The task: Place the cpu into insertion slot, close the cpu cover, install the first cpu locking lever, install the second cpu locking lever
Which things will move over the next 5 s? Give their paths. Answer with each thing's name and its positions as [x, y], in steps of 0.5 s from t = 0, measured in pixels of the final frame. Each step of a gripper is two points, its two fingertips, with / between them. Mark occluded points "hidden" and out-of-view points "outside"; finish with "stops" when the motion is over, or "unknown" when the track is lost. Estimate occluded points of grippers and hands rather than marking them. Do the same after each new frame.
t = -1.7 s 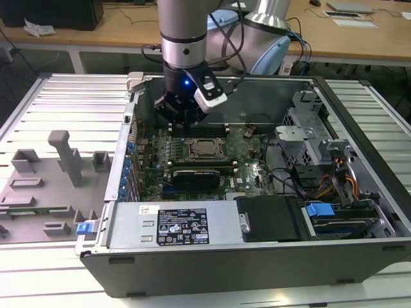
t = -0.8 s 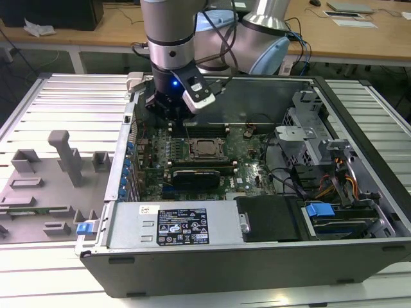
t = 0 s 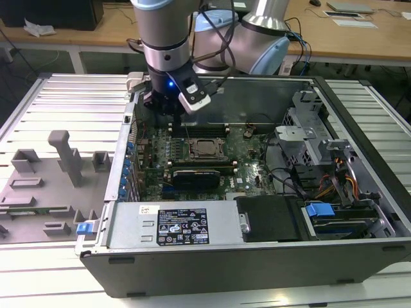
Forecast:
metal CPU locking lever: [187, 132] [187, 132] [190, 132] [199, 133] [203, 133] stops
gripper: [178, 122]/[178, 122] [179, 118]/[178, 118] [181, 118]/[181, 118] [190, 119]/[190, 119] [196, 119]/[195, 119] [199, 119]/[199, 119] [203, 119]/[203, 119] [204, 121]/[204, 121] [206, 125]/[205, 125] stops

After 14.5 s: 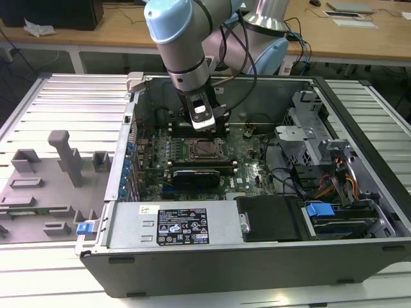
gripper: [212, 137]/[212, 137] [212, 137]/[212, 137] [212, 137]/[212, 137] [212, 136]/[212, 136] [213, 132]/[213, 132] [213, 130]/[213, 130] [212, 130]/[211, 130] [205, 132]/[205, 132] [203, 133]/[203, 133] [202, 137]/[201, 137] [201, 138]/[201, 138]

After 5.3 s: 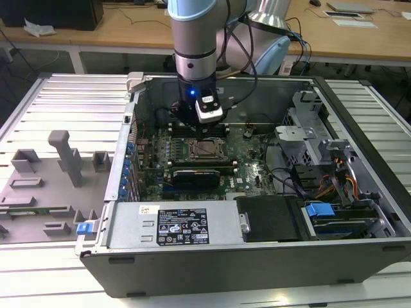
gripper: [201, 138]/[201, 138] [202, 138]/[202, 138] [205, 139]/[204, 139] [207, 139]/[207, 139] [207, 137]/[207, 137] [208, 134]/[207, 134] [208, 133]/[207, 133] [208, 134]/[207, 134] [208, 135]/[207, 135] [208, 138]/[208, 138] [208, 139]/[208, 139]

